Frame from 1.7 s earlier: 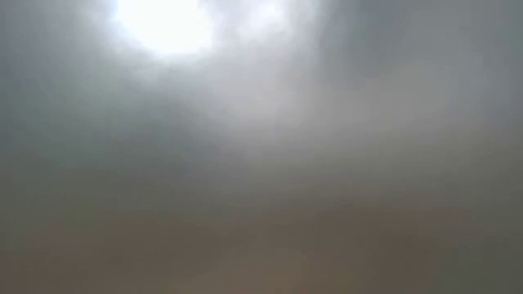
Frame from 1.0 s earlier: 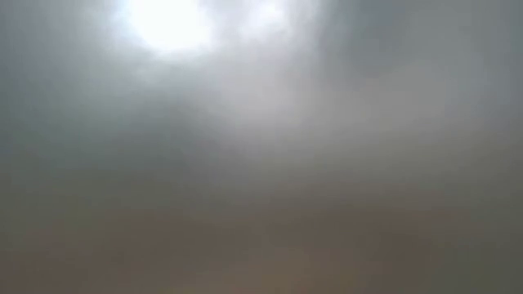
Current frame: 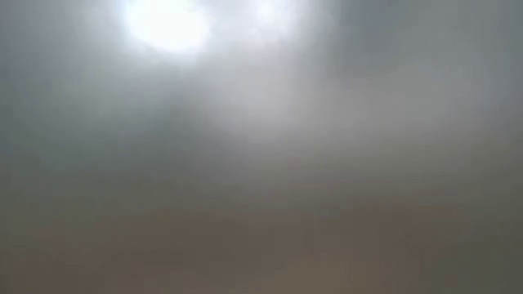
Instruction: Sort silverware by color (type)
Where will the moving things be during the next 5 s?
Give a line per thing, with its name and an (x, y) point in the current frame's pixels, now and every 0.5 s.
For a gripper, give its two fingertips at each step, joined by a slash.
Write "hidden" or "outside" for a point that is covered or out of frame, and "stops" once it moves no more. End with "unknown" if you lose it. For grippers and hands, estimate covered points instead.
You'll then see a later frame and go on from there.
robot's left gripper: (160, 165)/(160, 162) (126, 170)/(129, 170) (126, 167)/(130, 168) (121, 165)/(122, 165) (124, 169)/(124, 169) (130, 162)/(130, 162) (117, 162)/(117, 162) (115, 169)/(115, 169) (122, 178)/(122, 178) (120, 172)/(120, 172) (111, 170)/(111, 170)
robot's right gripper: (334, 102)/(331, 104) (335, 102)/(332, 104) (334, 102)/(331, 103) (335, 102)/(331, 104) (335, 103)/(331, 104) (335, 102)/(331, 103) (347, 117)/(342, 117) (358, 129)/(352, 130) stops

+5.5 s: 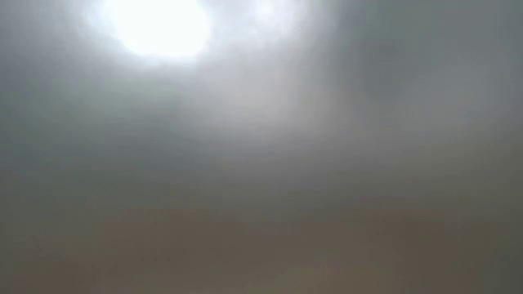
robot's left gripper: (112, 172)/(112, 172) (119, 173)/(119, 173) (118, 173)/(118, 173) (120, 174)/(120, 174) (154, 171)/(154, 171) (141, 160)/(141, 160) (105, 169)/(105, 169) (109, 172)/(109, 172) (113, 168)/(113, 168) (127, 166)/(127, 166) (125, 176)/(125, 176)
robot's right gripper: (357, 129)/(351, 129) (356, 129)/(351, 129) (357, 129)/(351, 129) (355, 128)/(349, 128) (345, 121)/(340, 121) (335, 111)/(333, 107) stops

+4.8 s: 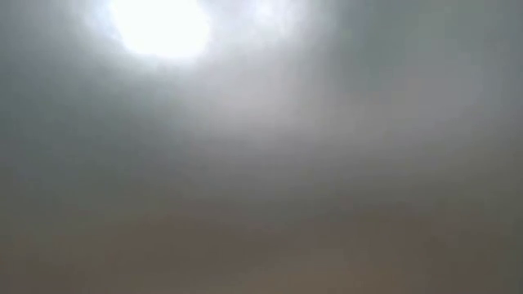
robot's left gripper: (122, 172)/(122, 172) (124, 179)/(124, 179) (131, 174)/(131, 174) (154, 165)/(154, 165) (141, 171)/(141, 171) (147, 173)/(147, 173) (147, 161)/(147, 161) (137, 179)/(137, 179) (157, 174)/(157, 174) (170, 162)/(170, 162) (155, 177)/(155, 177)

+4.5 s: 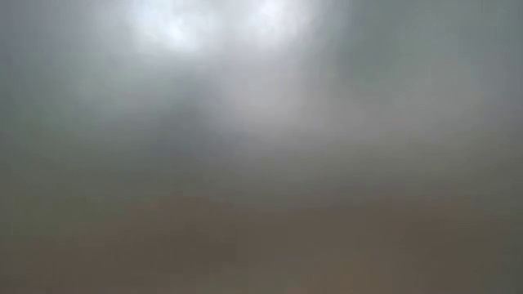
robot's left gripper: (170, 162)/(170, 162) (155, 177)/(155, 177) (159, 175)/(159, 175) (156, 168)/(156, 168) (157, 169)/(158, 168) (158, 169)/(162, 169) (152, 178)/(156, 180) (162, 180)/(163, 181) (165, 180)/(165, 180) (179, 175)/(179, 175) (160, 170)/(161, 170)

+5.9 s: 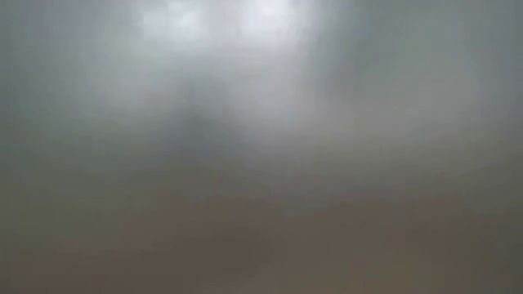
robot's left gripper: (155, 179)/(154, 179) (142, 177)/(141, 177) (141, 172)/(139, 172) (147, 171)/(146, 168) (145, 161)/(144, 158) (163, 168)/(162, 167) (161, 158)/(160, 156) (163, 163)/(162, 161) (164, 183)/(164, 182) (159, 179)/(159, 179) (144, 178)/(145, 179)

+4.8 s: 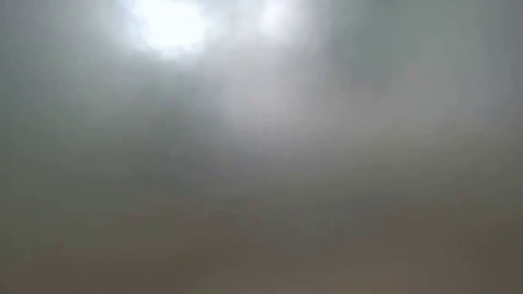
robot's left gripper: (148, 178)/(148, 179) (136, 185)/(136, 186) (140, 185)/(140, 185) (153, 159)/(153, 159) (188, 104)/(188, 104) (112, 25)/(112, 25) outside outside outside outside (124, 78)/(125, 77)

